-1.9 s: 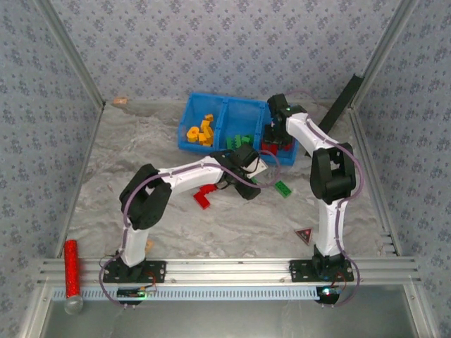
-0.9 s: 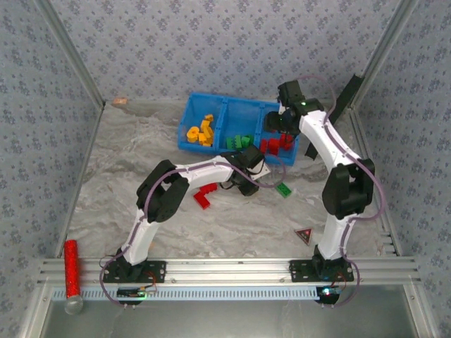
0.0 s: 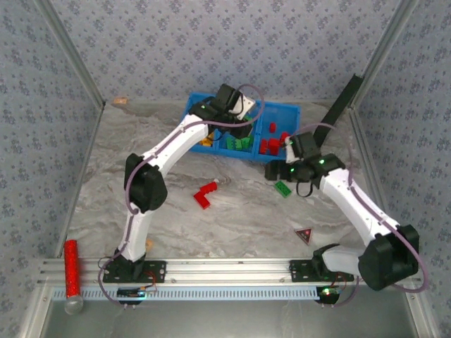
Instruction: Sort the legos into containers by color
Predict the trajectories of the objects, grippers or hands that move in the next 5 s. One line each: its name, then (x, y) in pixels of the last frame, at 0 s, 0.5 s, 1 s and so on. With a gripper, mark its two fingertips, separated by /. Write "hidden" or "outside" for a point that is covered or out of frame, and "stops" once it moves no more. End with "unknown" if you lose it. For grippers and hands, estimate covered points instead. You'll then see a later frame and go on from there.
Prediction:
small green lego brick: (247, 120) hidden hidden (242, 148) (242, 148) (242, 148) (242, 148) (242, 148) (242, 148) (242, 148) hidden
long red lego brick: (208, 188) (208, 188) hidden hidden hidden hidden (208, 188) (212, 185) (217, 180) hidden hidden
robot's left gripper: (242, 128)/(247, 131) (240, 135)/(246, 137) (239, 142)/(245, 144) (237, 142)/(247, 145) (236, 133)/(249, 136) (208, 116)/(223, 117) (180, 135)/(196, 133) (173, 134)/(190, 131) (166, 138)/(184, 136) (187, 144)/(207, 147) (230, 170)/(249, 178)
robot's right gripper: (269, 172)/(290, 173) (231, 202)/(246, 191) (215, 208)/(225, 192) (220, 211)/(224, 192) (220, 202)/(221, 181) (214, 194)/(213, 175) (212, 196)/(211, 180) (211, 190)/(211, 185) (236, 164)/(238, 159) (271, 136)/(275, 133) (276, 125)/(281, 123)

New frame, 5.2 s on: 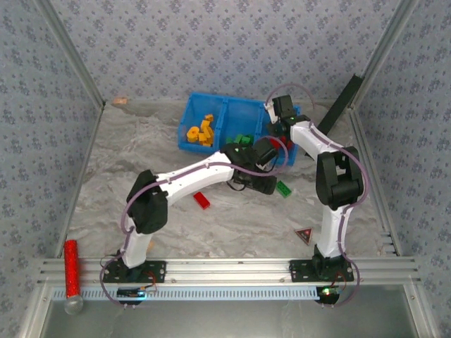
long green lego brick: (283, 189) (283, 189) (283, 189) hidden hidden (255, 189) (225, 163) hidden hidden hidden (233, 133)
robot's left gripper: (248, 181)/(268, 187) (257, 188)/(278, 187) (269, 189)/(290, 183) (271, 192)/(290, 185) (267, 195)/(279, 190) (251, 192)/(257, 190) (222, 157)/(229, 158) (225, 125)/(231, 128) (232, 128)/(239, 130) (230, 131)/(241, 134) (226, 100)/(238, 101)
robot's right gripper: (276, 128)/(280, 126) (275, 131)/(284, 127) (274, 120)/(285, 116) (280, 113)/(292, 109) (285, 110)/(298, 106) (289, 117)/(303, 114) (284, 135)/(299, 130) (283, 163)/(298, 157) (273, 179)/(287, 174) (265, 182)/(280, 175) (243, 185)/(259, 177)

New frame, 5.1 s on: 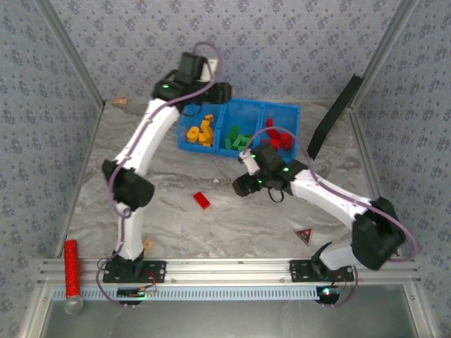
long red lego brick: (202, 200) (202, 200) hidden hidden hidden (247, 181) hidden (276, 128) stops
robot's left gripper: (216, 94)/(229, 94) (134, 122)/(149, 116) (120, 133)/(139, 131) (116, 136)/(137, 134) (117, 141)/(136, 136) (124, 144)/(143, 139) (132, 136)/(150, 132) (142, 134)/(159, 130) (147, 129)/(165, 124) (141, 126)/(160, 121) (125, 160)/(149, 154)
robot's right gripper: (237, 186)/(252, 177) (195, 198)/(208, 186) (198, 200)/(212, 189) (200, 199)/(207, 194) (219, 197)/(225, 193) (255, 157)/(262, 155) (274, 129)/(281, 129) (273, 123)/(280, 122) (274, 128)/(283, 127) (272, 121)/(284, 119) (272, 139)/(297, 134)

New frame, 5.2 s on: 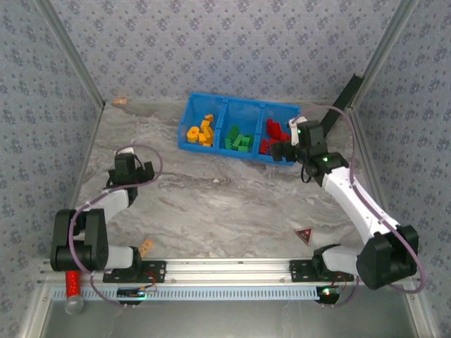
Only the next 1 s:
robot's left gripper: (121, 171)/(145, 166) (128, 167)/(152, 164) (130, 164)/(154, 162)
robot's right gripper: (277, 146)/(303, 141) (286, 167)/(312, 162) (299, 170)/(324, 169)

